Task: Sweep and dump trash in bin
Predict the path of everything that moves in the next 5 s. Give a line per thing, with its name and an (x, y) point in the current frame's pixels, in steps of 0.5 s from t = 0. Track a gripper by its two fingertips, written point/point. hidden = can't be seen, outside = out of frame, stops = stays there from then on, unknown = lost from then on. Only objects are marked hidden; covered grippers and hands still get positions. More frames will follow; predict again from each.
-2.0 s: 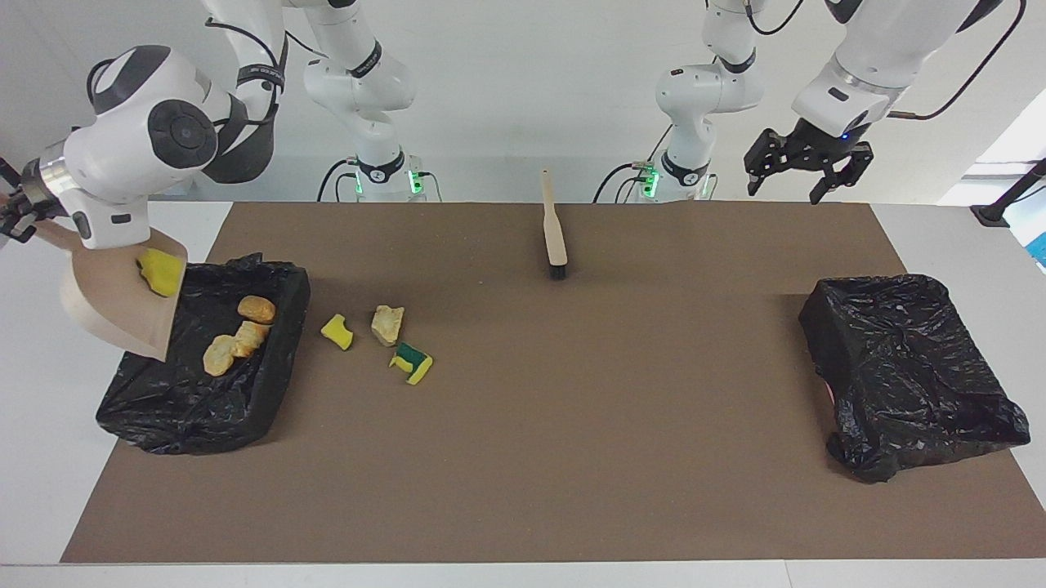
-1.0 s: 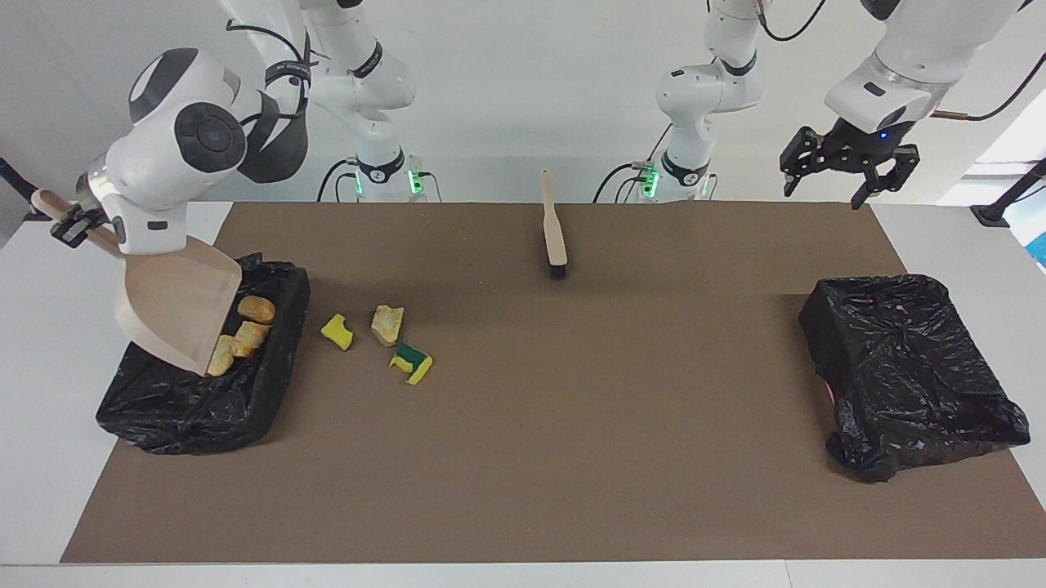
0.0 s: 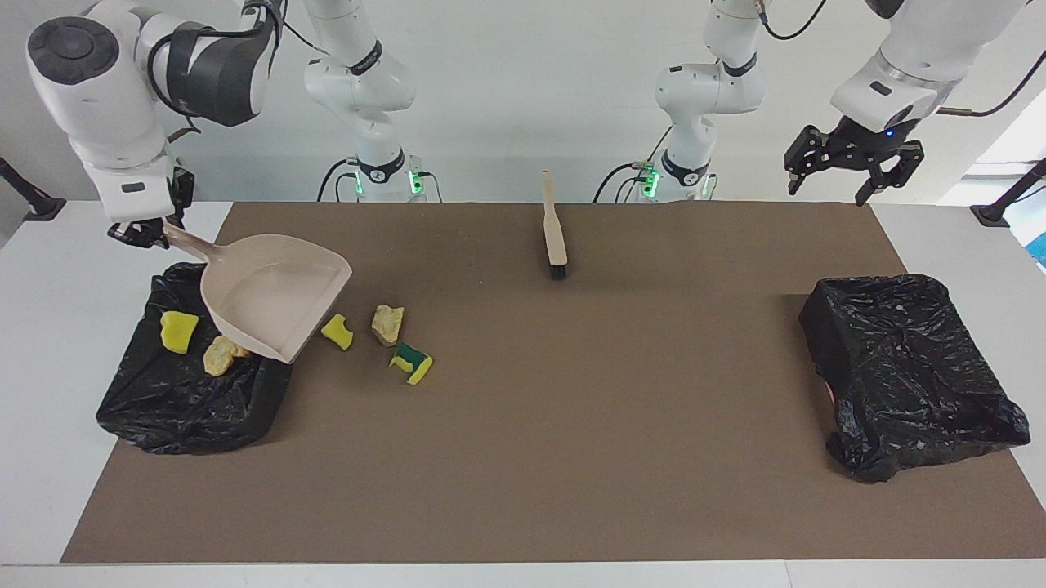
beige dustpan: (270, 291) (321, 334) (414, 360) (490, 371) (540, 386) (552, 392) stops
robot's left gripper: (802, 189)/(865, 197) (803, 189)/(866, 197) (809, 189)/(871, 197) (811, 189)/(873, 196) (811, 189)/(874, 196) (811, 189)/(874, 196) (811, 189)/(874, 196) (811, 189)/(873, 196) (782, 200)/(845, 209) (695, 239)/(753, 247) (620, 279)/(674, 285)
robot's right gripper: (200, 252)/(215, 240) (294, 263)/(311, 255) (420, 275)/(436, 271) (516, 292)/(531, 290) (544, 314)/(561, 313) (524, 308)/(568, 304) (532, 251)/(575, 249) (526, 215)/(565, 213) (526, 193)/(560, 192) (531, 194)/(557, 194) (541, 198)/(553, 197)

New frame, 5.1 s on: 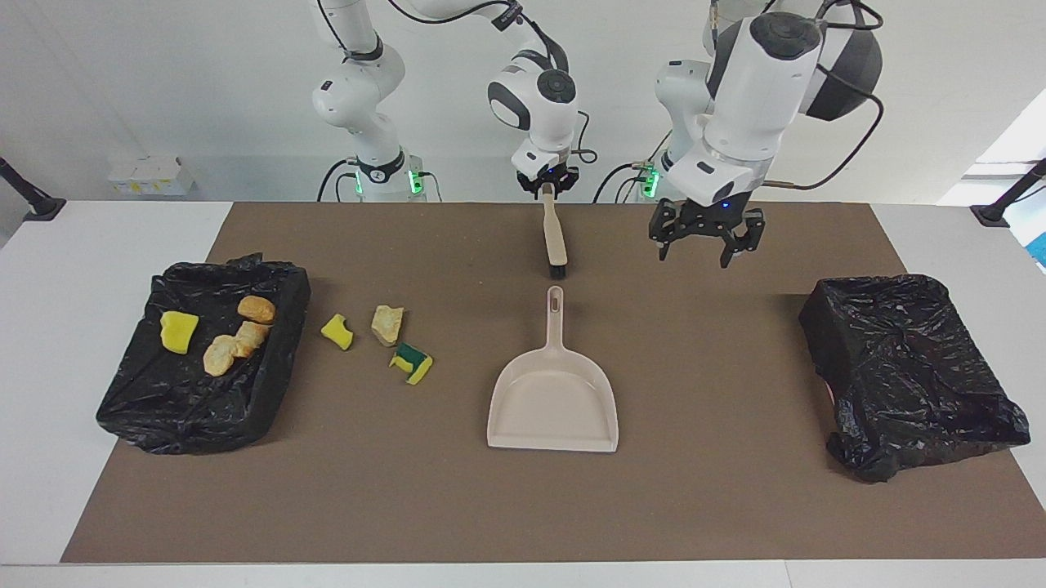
beige dustpan: (552, 392) (552, 392) (552, 392) (552, 392) (552, 392) (554, 394) (553, 380) (549, 358) (551, 337) (552, 325) (551, 314)
beige hand brush: (554, 230) (554, 230) (543, 233) (473, 242) (400, 277) (354, 298) (318, 309) (317, 314) (339, 319) (379, 321) (424, 322)
small yellow sponge piece: (337, 332) (337, 332) (337, 332) (337, 332) (337, 332) (337, 332) (337, 332) (340, 332) (360, 332) (402, 331) (449, 330)
pale bread chunk: (387, 323) (387, 323) (387, 323) (387, 323) (387, 323) (387, 323) (387, 323) (387, 323) (391, 323) (419, 319) (457, 312)
green and yellow sponge: (412, 363) (412, 363) (412, 363) (412, 363) (412, 363) (412, 363) (412, 363) (412, 363) (412, 363) (430, 360) (457, 357)
robot's left gripper: (600, 291)/(652, 296) (547, 315)/(594, 320) (533, 317)/(577, 321) (533, 315)/(577, 319) (544, 319)/(569, 321) (565, 316)/(580, 318) (596, 302)/(608, 310) (607, 294)/(615, 306) (619, 292)/(623, 305) (615, 282)/(619, 294) (615, 279)/(618, 291)
robot's right gripper: (542, 197)/(555, 197) (542, 198)/(557, 198) (535, 202)/(546, 203) (477, 200)/(488, 202) (396, 239)/(408, 241) (326, 259)/(338, 262) (313, 266)/(326, 269) (323, 271)/(335, 273) (358, 276)/(370, 278) (390, 283)/(402, 284) (423, 279)/(434, 279)

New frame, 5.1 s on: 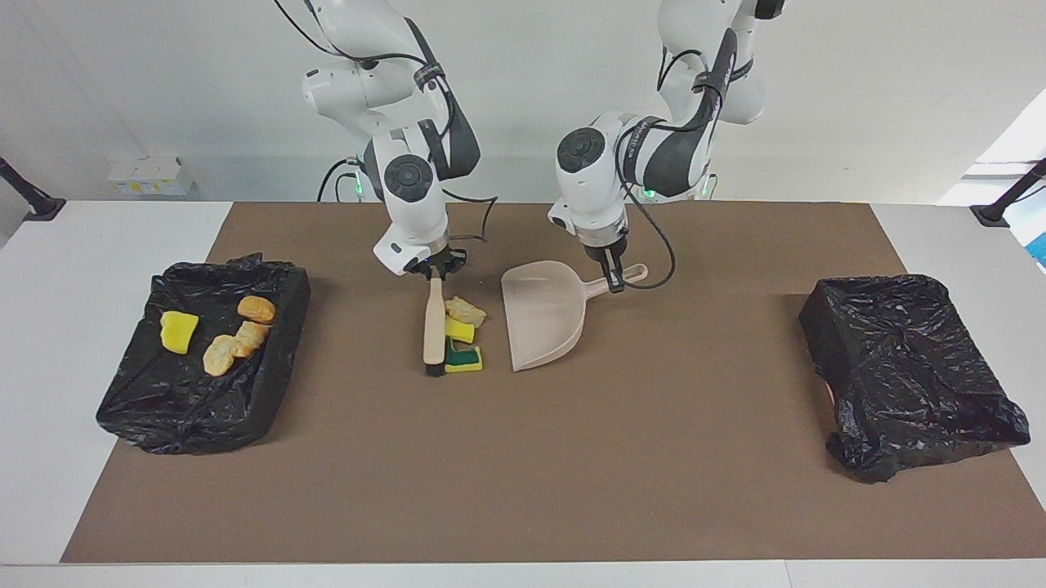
beige dustpan: (551, 312) (551, 312) (551, 311) (553, 310) (557, 310) (570, 316) (605, 327) (692, 334) (795, 330) (847, 317) (912, 311)
beige hand brush: (435, 322) (461, 320) (499, 308) (491, 291) (481, 273) (493, 264) (499, 264) (520, 259) (549, 253) stops
small yellow sponge piece: (459, 330) (486, 326) (529, 316) (547, 309) (549, 310) (562, 316) (597, 326) (683, 332) (785, 328) (838, 314) (899, 308)
pale bread chunk: (466, 310) (490, 308) (524, 296) (539, 286) (541, 286) (553, 290) (584, 300) (664, 305) (760, 300) (809, 287) (875, 283)
green and yellow sponge: (463, 356) (493, 354) (538, 341) (552, 333) (555, 334) (569, 341) (605, 353) (697, 362) (805, 358) (857, 344) (922, 338)
robot's left gripper: (615, 279)/(618, 291) (616, 278)/(619, 290) (617, 278)/(621, 290) (618, 278)/(622, 290) (623, 279)/(626, 291) (626, 283)/(629, 295) (684, 301)/(689, 314) (804, 302)/(813, 316) (903, 286)/(916, 299) (975, 270)/(988, 283) (1026, 266)/(1038, 279)
robot's right gripper: (433, 277)/(445, 277) (487, 274)/(498, 273) (510, 260)/(521, 258) (471, 248)/(483, 247) (467, 232)/(479, 231) (480, 223)/(492, 222) (485, 226)/(496, 224) (513, 222)/(524, 221) (537, 225)/(550, 224) (521, 216)/(561, 216) (474, 210)/(520, 206)

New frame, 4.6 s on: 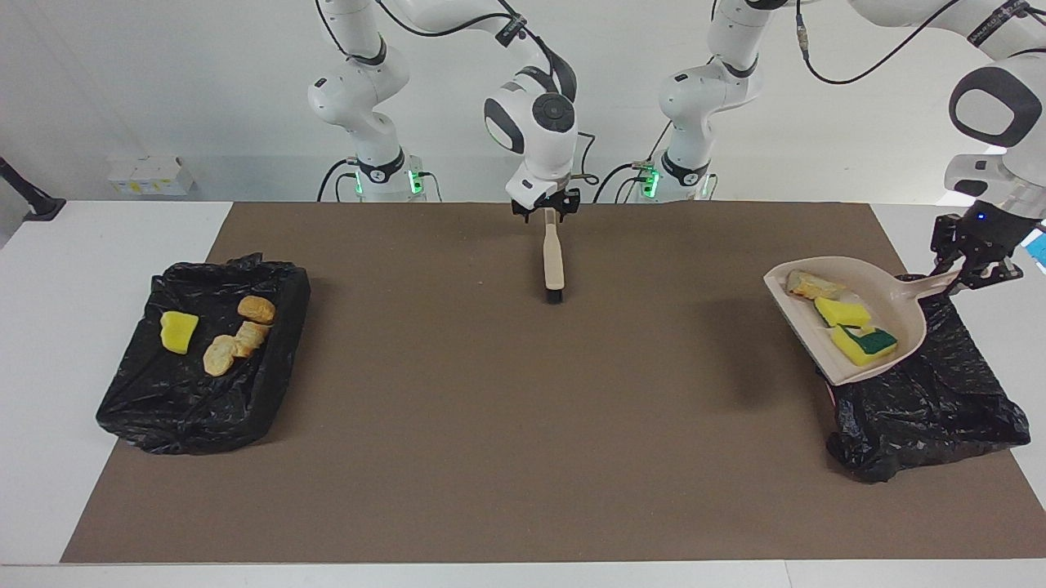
beige dustpan: (853, 315) (919, 311) (951, 327) (968, 332) (974, 333) (991, 322) (1000, 318) (1001, 318) (987, 333) (955, 333) (871, 345)
small yellow sponge piece: (843, 312) (906, 308) (932, 325) (939, 335) (938, 338) (929, 335) (930, 344) (929, 346) (925, 345) hidden (932, 346)
pale bread chunk: (814, 286) (883, 283) (910, 299) (917, 310) (916, 315) (869, 328) (863, 330) (863, 330) (863, 330) (863, 330) hidden
green and yellow sponge: (863, 343) (929, 337) (958, 353) (973, 361) (978, 364) (992, 354) (987, 351) (978, 354) (926, 377) (910, 370) (910, 368)
robot's left gripper: (982, 268)/(995, 281) (1030, 267)/(1042, 281) outside outside outside outside outside outside outside (1036, 261)/outside (941, 290)/(952, 305)
robot's right gripper: (519, 215)/(559, 215) (467, 210)/(514, 206) (360, 223)/(413, 212) (266, 227)/(324, 216) (219, 220)/(280, 215) (218, 224)/(279, 223) (233, 226)/(291, 226) stops

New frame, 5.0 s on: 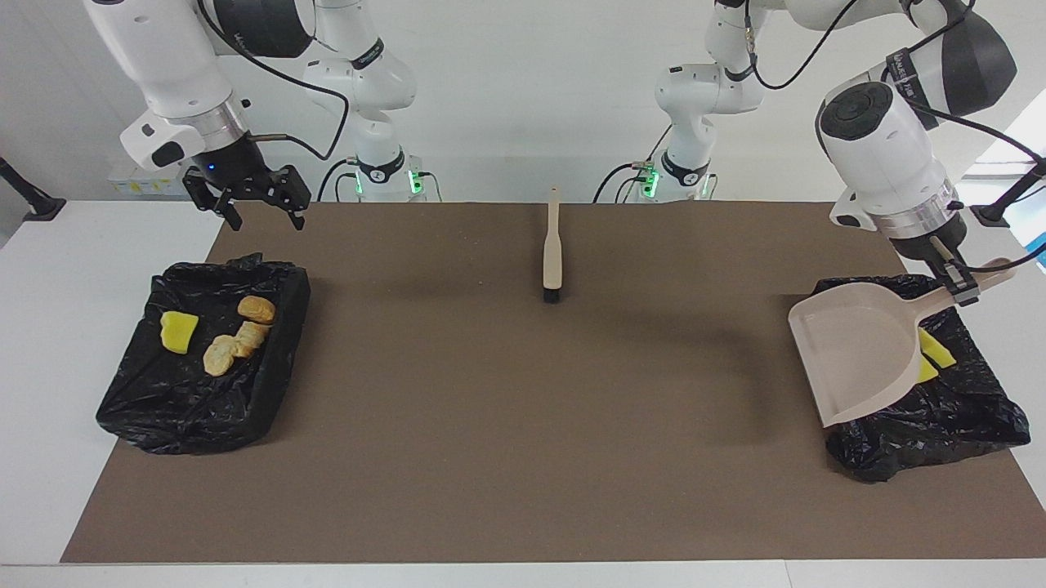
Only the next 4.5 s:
beige dustpan: (865, 346) (796, 363) (679, 404) (626, 413) (585, 412) (568, 419) stops
robot's left gripper: (935, 292)/(946, 306) (855, 307)/(869, 320) (708, 329)/(724, 336) (623, 330)/(639, 332) (559, 340)/(574, 340) (549, 349)/(567, 348) (555, 345)/(603, 347) (643, 302)/(696, 309) (716, 247)/(773, 253) (790, 200)/(853, 207)

